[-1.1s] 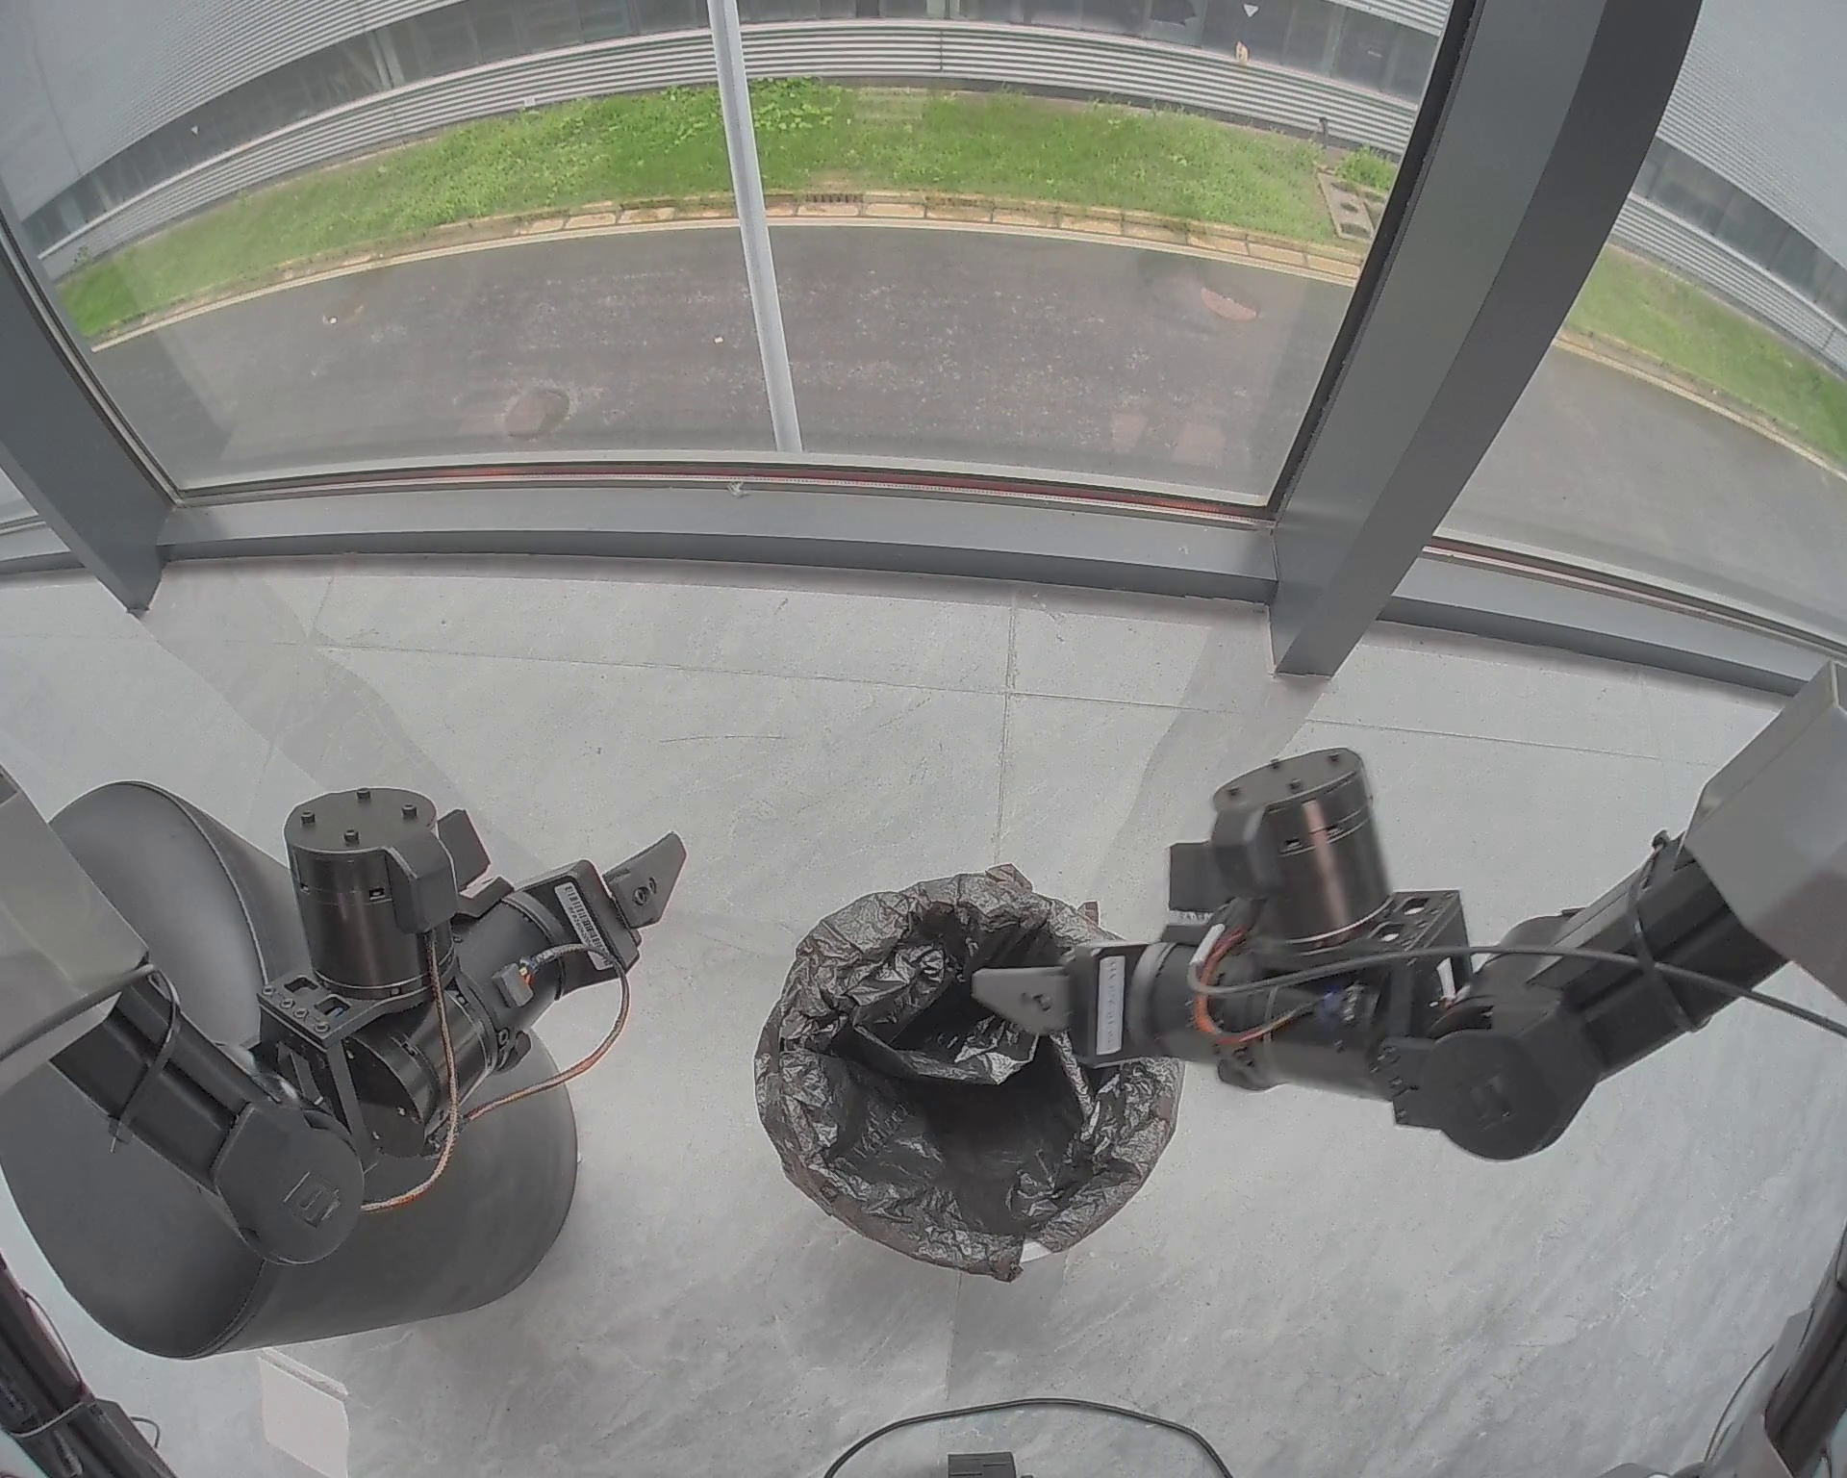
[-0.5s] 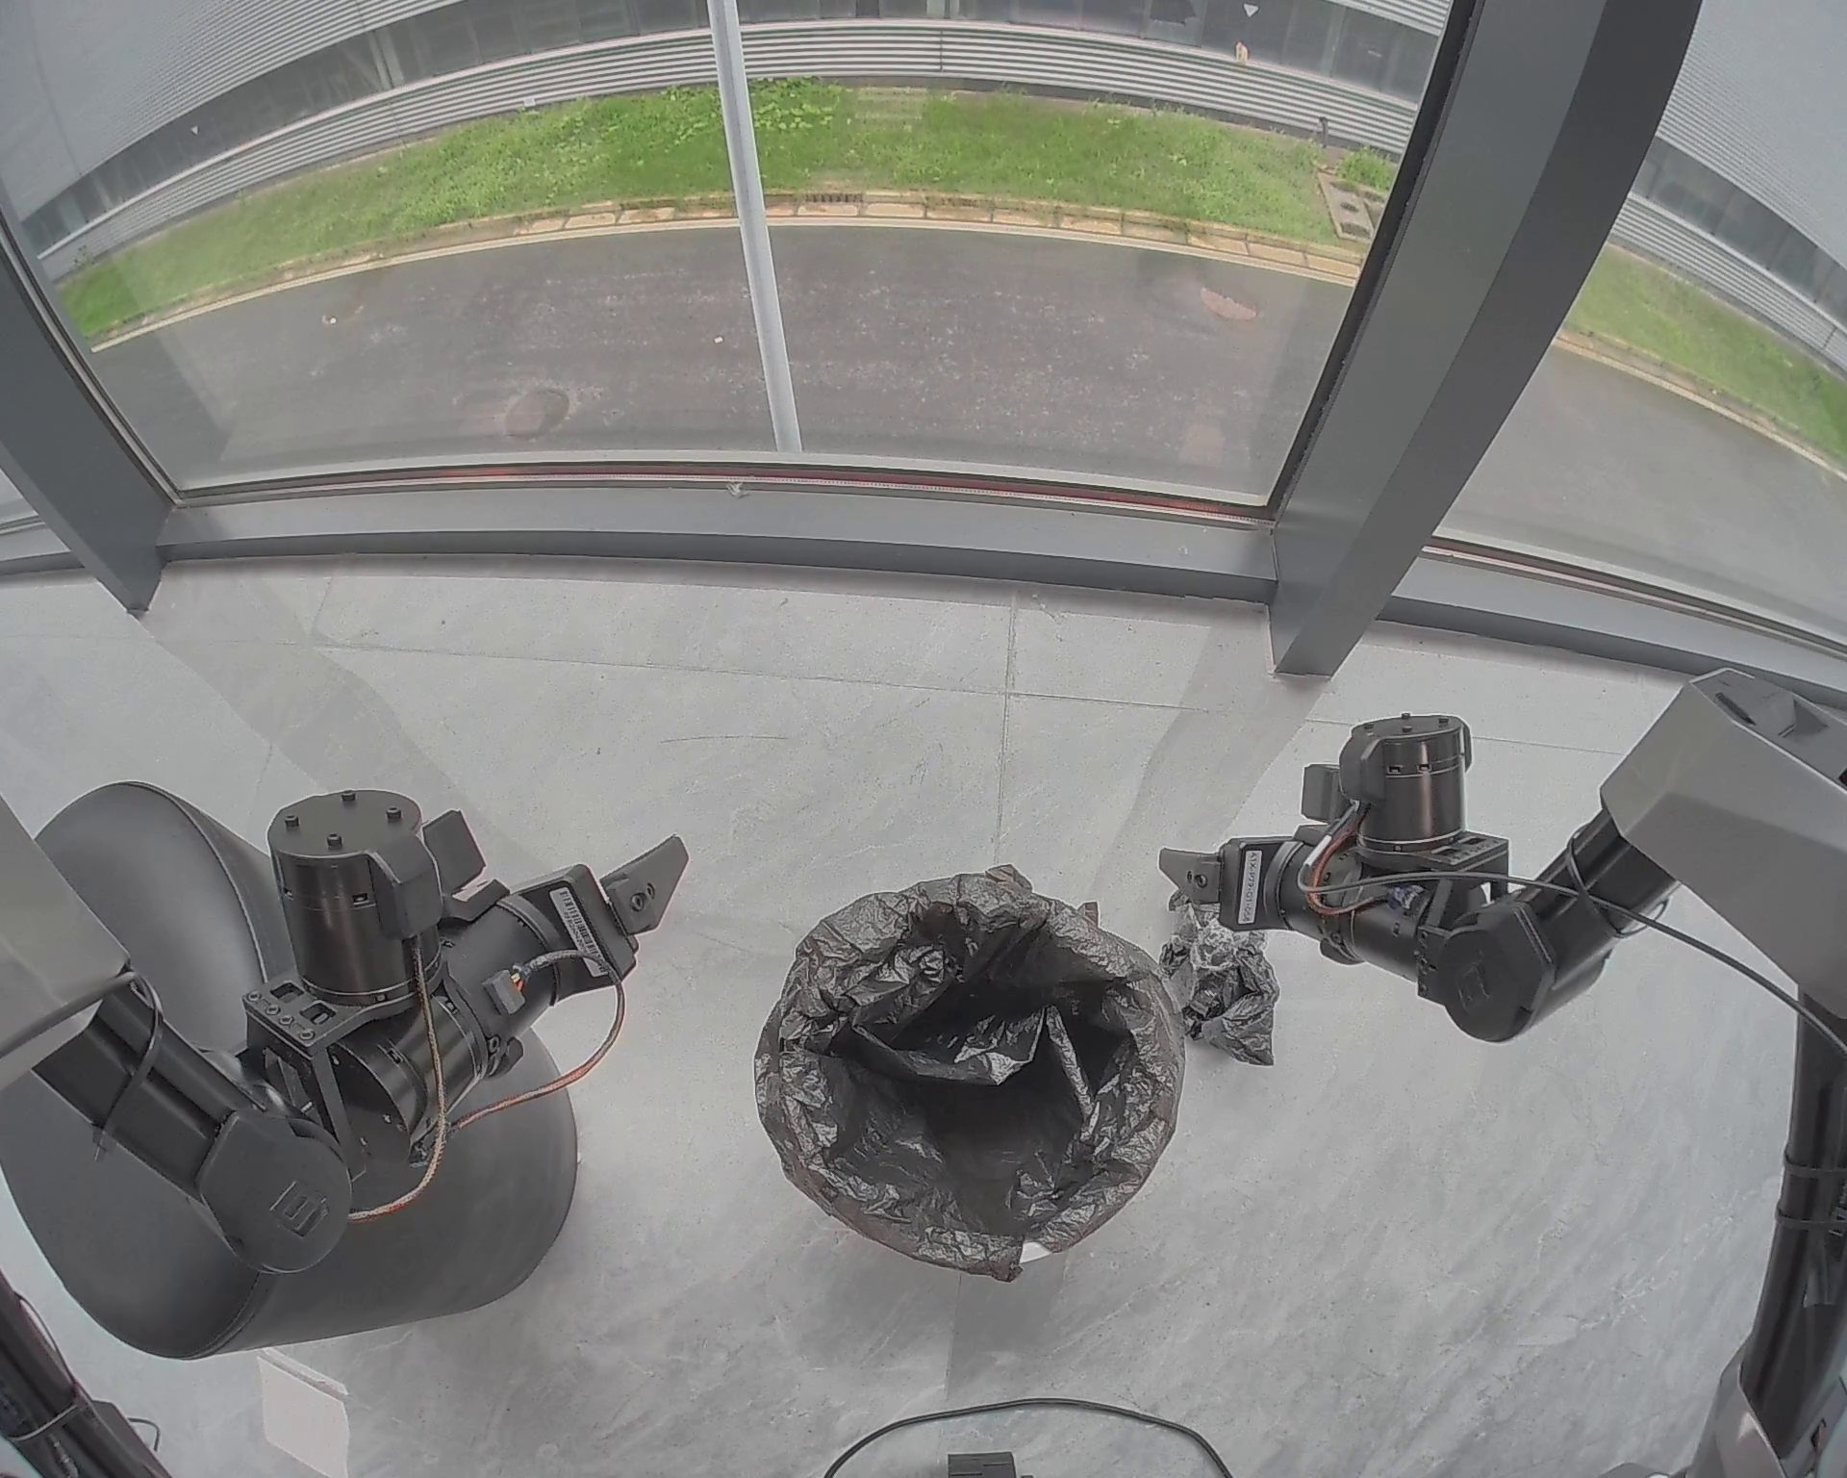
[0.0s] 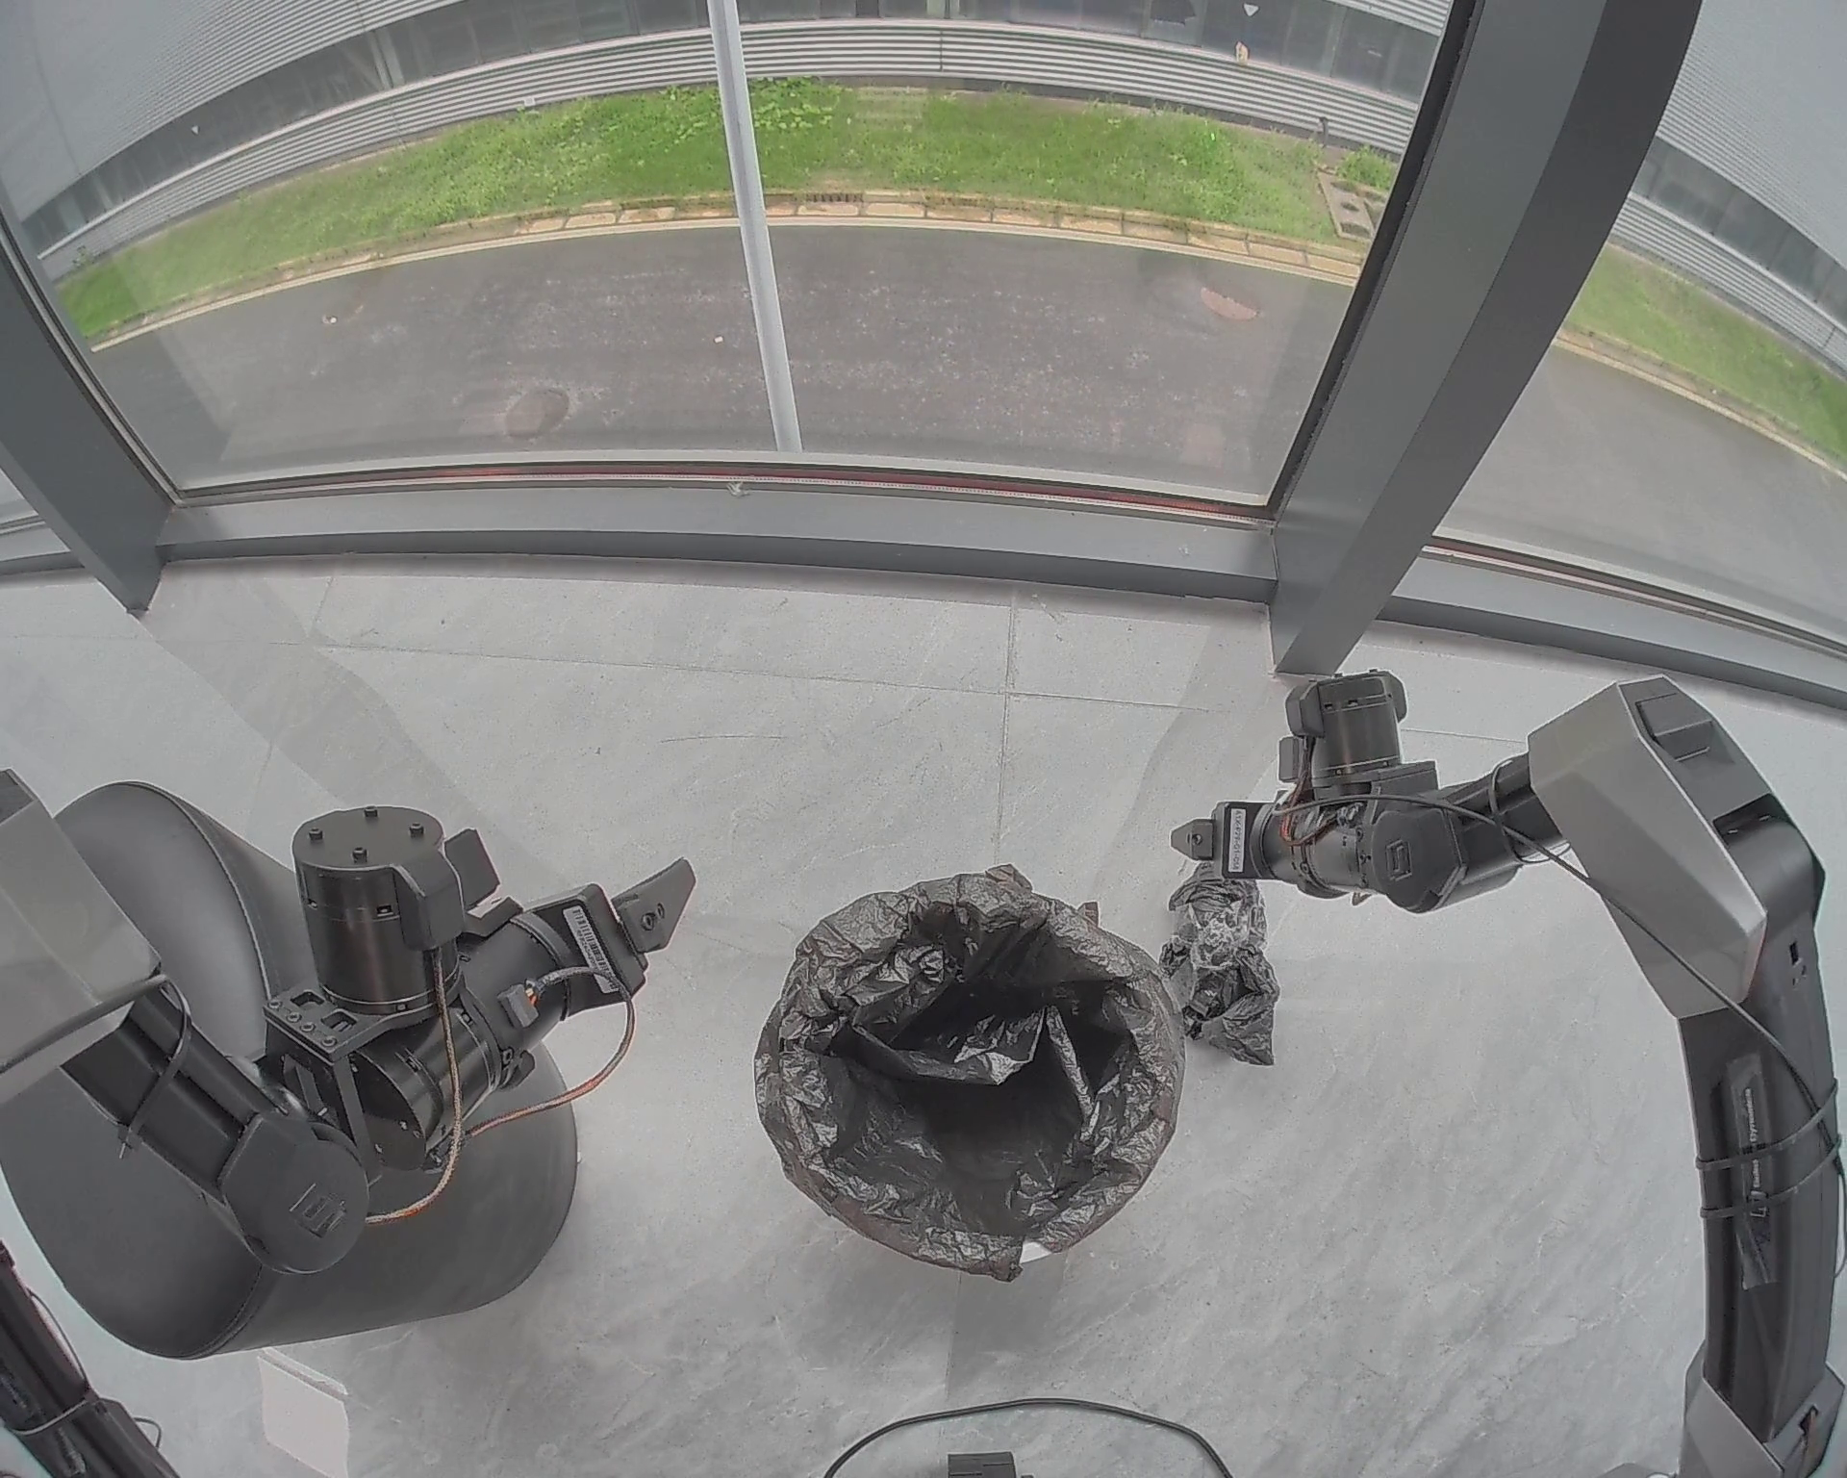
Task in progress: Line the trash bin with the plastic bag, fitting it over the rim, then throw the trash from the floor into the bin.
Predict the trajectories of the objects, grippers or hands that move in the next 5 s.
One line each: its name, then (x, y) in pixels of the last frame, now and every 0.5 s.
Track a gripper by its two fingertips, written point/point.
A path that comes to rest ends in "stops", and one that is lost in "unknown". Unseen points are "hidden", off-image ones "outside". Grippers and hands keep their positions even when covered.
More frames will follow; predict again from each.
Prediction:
crumpled black and white trash bundle: (1221, 961) (1226, 978) (1231, 995) (1173, 920) (1099, 820) (1025, 721) (989, 805) (964, 933) (938, 1062) (956, 1050) (966, 1048)
robot's right gripper: (1180, 841)/(1288, 843) (1174, 960)/(1274, 957) (1222, 1062)/(1236, 1062) (1242, 916)/(1254, 918) (1205, 606)/(1221, 608) (1023, 765)/(1043, 767) (884, 1028)/(902, 1026) (904, 1108)/(921, 1106) (940, 1151)/(957, 1149) (972, 1146)/(989, 1143) (996, 1139)/(1016, 1135)

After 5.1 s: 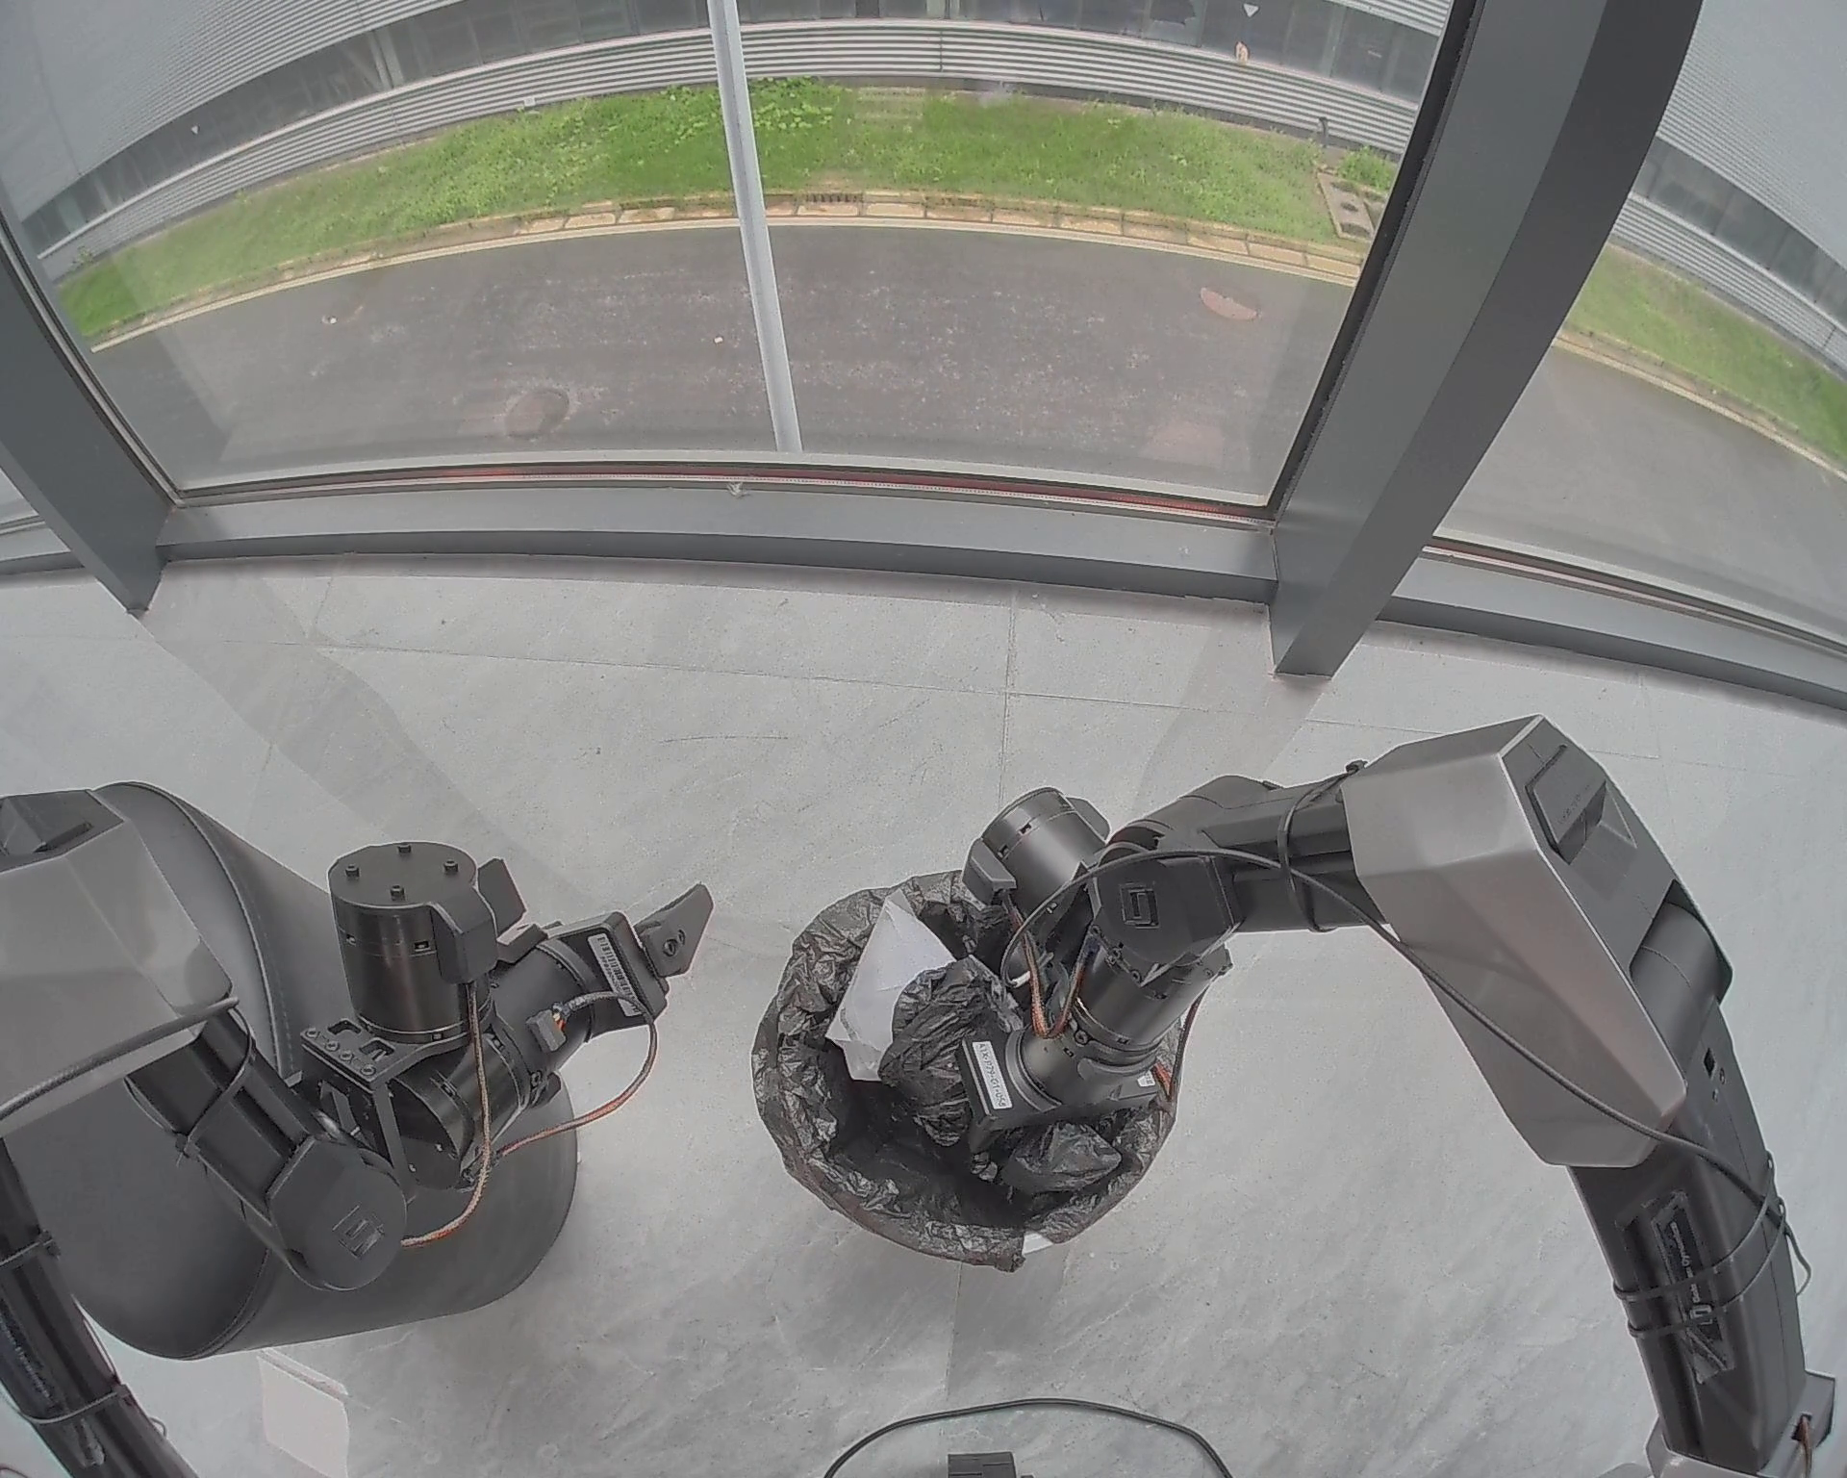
round trash bin: (967, 1068) (970, 1065) (970, 1065) (982, 1054) (1047, 998) (1085, 964) stops
black plastic bin liner: (967, 1065) (970, 1062) (970, 1062) (982, 1051) (1047, 997) (1085, 964) stops
crumpled black and white trash bundle: (967, 1048) (970, 1080) (969, 1088) (980, 1081) (1046, 1042) (1085, 1019) stops
robot's left gripper: (573, 937)/(706, 902) (573, 936)/(706, 901) (578, 938)/(712, 904) (583, 942)/(716, 908) (585, 947)/(718, 914) (586, 947)/(719, 914) (568, 905)/(706, 870) (395, 906)/(548, 882) (150, 1079)/(273, 1102) (3, 1186)/(97, 1225) (41, 1239)/(145, 1275)
robot's right gripper: (981, 1141)/(1030, 1134) (929, 1102)/(1076, 1085) (808, 1062)/(960, 1043) (782, 1071)/(913, 1056) (860, 1109)/(985, 1096) (850, 1016)/(987, 1008) (893, 838)/(1050, 847) (1206, 679)/(1366, 718) (1740, 768)/outside outside (1830, 1161)/outside

